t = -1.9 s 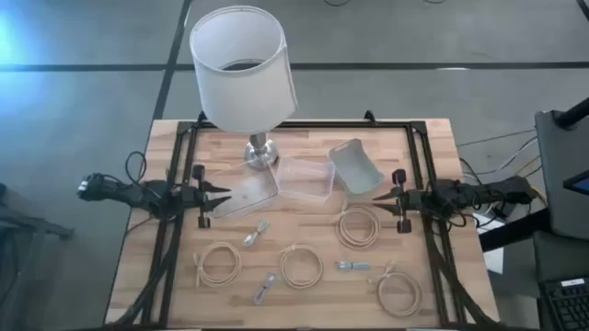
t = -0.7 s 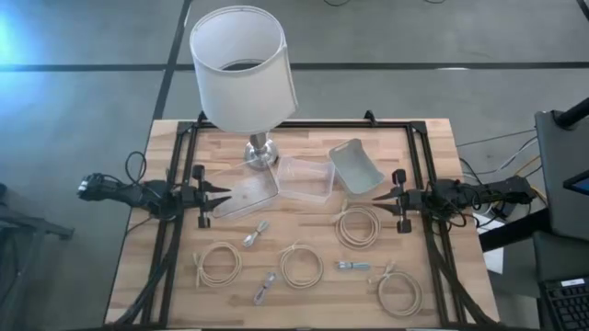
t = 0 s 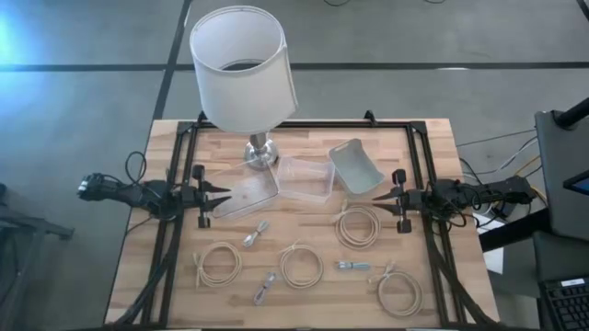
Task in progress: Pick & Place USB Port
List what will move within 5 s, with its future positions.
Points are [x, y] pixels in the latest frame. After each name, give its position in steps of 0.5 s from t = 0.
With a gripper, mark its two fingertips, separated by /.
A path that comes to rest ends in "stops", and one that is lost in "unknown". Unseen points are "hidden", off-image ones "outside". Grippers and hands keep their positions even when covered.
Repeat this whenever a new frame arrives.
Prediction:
robot's left gripper: [230, 192]/[231, 197] [230, 192]/[231, 197] [230, 192]/[231, 197] [230, 192]/[231, 197] [230, 192]/[231, 197] [230, 191]/[231, 197] [230, 191]/[231, 197] [230, 190]/[230, 195] [230, 185]/[230, 195] [242, 196]/[241, 210] [247, 231]/[244, 244]
robot's right gripper: [372, 204]/[372, 201] [372, 204]/[372, 201] [372, 204]/[372, 201] [372, 204]/[372, 201] [372, 204]/[372, 201] [372, 204]/[372, 201] [380, 196]/[380, 193] [382, 194]/[382, 191] [385, 186]/[385, 183] [391, 189]/[392, 183] [366, 195]/[367, 184]

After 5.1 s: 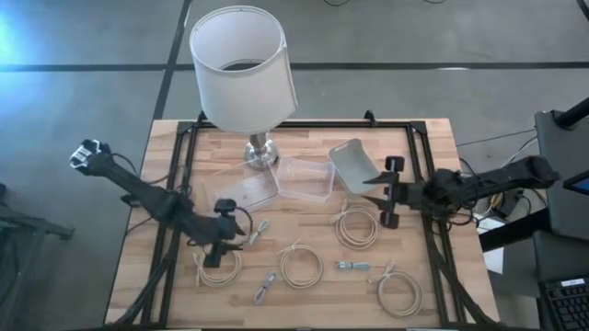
coiled beige cable: [219, 264] [219, 264] [219, 264] [225, 267] [236, 246] [249, 209] [248, 173] [243, 181] [244, 181] [243, 183] [241, 185]
robot's left gripper: [244, 235]/[242, 248] [234, 243]/[233, 255] [232, 244]/[230, 255] [239, 249]/[239, 250] [246, 221]/[246, 223] [247, 178]/[248, 180] [233, 150]/[234, 151] [229, 161]/[231, 162] [227, 159]/[233, 163] [238, 156]/[246, 165] [260, 170]/[264, 180]
robot's right gripper: [360, 195]/[361, 183] [341, 192]/[343, 180] [318, 172]/[320, 161] [311, 180]/[311, 170] [315, 187]/[316, 178] [317, 189]/[319, 179] [317, 190]/[319, 180] [317, 190]/[319, 181] [319, 192]/[321, 183] [314, 207]/[315, 198] [312, 245]/[311, 236]

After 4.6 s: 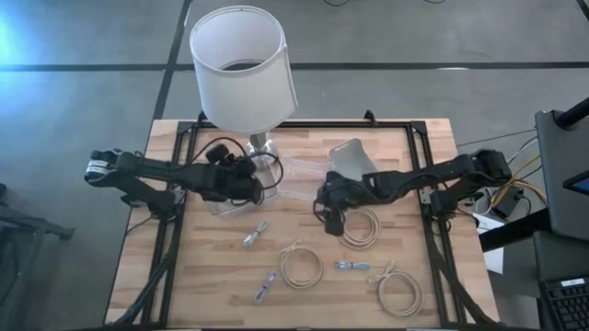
coiled beige cable: [301, 266] [301, 266] [302, 265] [305, 263] [309, 252] [305, 224] [302, 218] [298, 215] [294, 210] [284, 203] [254, 184]
robot's left gripper: [241, 157]/[248, 166] [264, 173]/[267, 183] [266, 172]/[269, 183] [267, 174]/[269, 185] [277, 185]/[278, 196] [288, 204]/[289, 213] [287, 202]/[289, 211] [287, 200]/[289, 206] [284, 199]/[285, 203] [272, 190]/[274, 194] [231, 166]/[234, 169]
robot's right gripper: [314, 214]/[314, 205] [309, 249]/[309, 240] [303, 251]/[303, 242] [307, 253]/[306, 246] [303, 235]/[303, 234] [305, 206]/[305, 204] [300, 202]/[301, 200] [298, 198]/[298, 196] [297, 203]/[298, 196] [308, 209]/[309, 199] [310, 210]/[311, 201]

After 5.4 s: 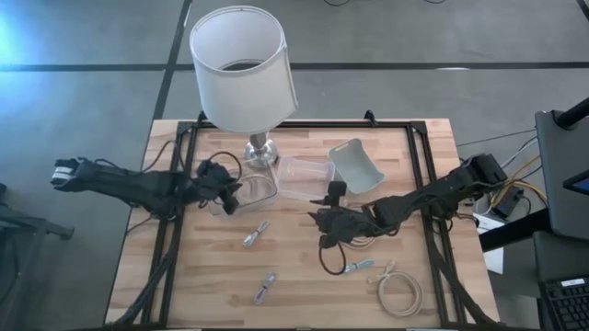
coiled beige cable: [357, 226] [357, 226] [357, 226] [357, 226] [357, 226] [356, 229] [348, 234] [324, 200] [318, 166] [314, 168] [310, 171]
robot's left gripper: [237, 179]/[240, 182] [232, 175]/[238, 182] [239, 165]/[245, 175] [261, 181]/[263, 193] stops
robot's right gripper: [309, 211]/[311, 202] [309, 210]/[310, 201] [309, 210]/[311, 200] [342, 214]/[345, 206] [357, 217]/[362, 210] [364, 220]/[368, 215] [353, 228]/[353, 228] [333, 176]/[334, 176] [330, 152]/[331, 152] [317, 159]/[318, 159] [310, 161]/[311, 160]

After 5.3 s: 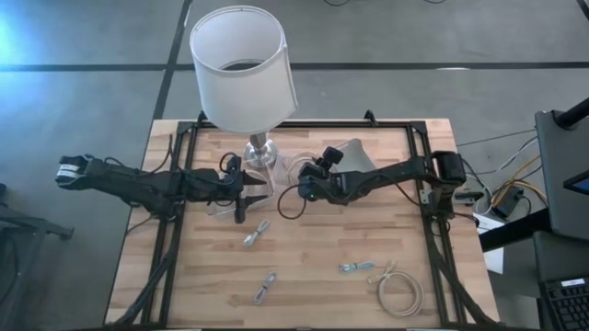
coiled beige cable: [399, 292] [399, 292] [399, 292] [399, 292] [400, 290] [400, 287] [395, 282] [376, 262] [343, 224] [311, 172] [307, 173]
robot's right gripper: [309, 163]/[312, 159] [310, 177]/[313, 170] [350, 240]/[352, 233] [403, 277]/[407, 271] [408, 275]/[411, 271] [404, 271]/[408, 265] [403, 267]/[404, 264] [396, 255]/[396, 255] [342, 202]/[343, 202] [327, 158]/[327, 158] [328, 159]/[328, 159]

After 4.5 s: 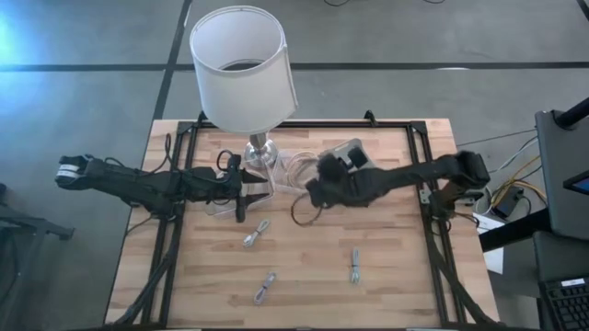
coiled beige cable: [311, 172] [307, 173] [304, 174] [301, 174] stops
robot's right gripper: [327, 158]/[327, 158] [328, 159]/[328, 159] [324, 168]/[325, 168] [320, 169]/[323, 167] [318, 166]/[323, 161] [311, 173]/[315, 169] [310, 175]/[313, 170] [318, 196]/[320, 191] [336, 234]/[340, 229] [352, 258]/[358, 255] [352, 264]/[358, 261]

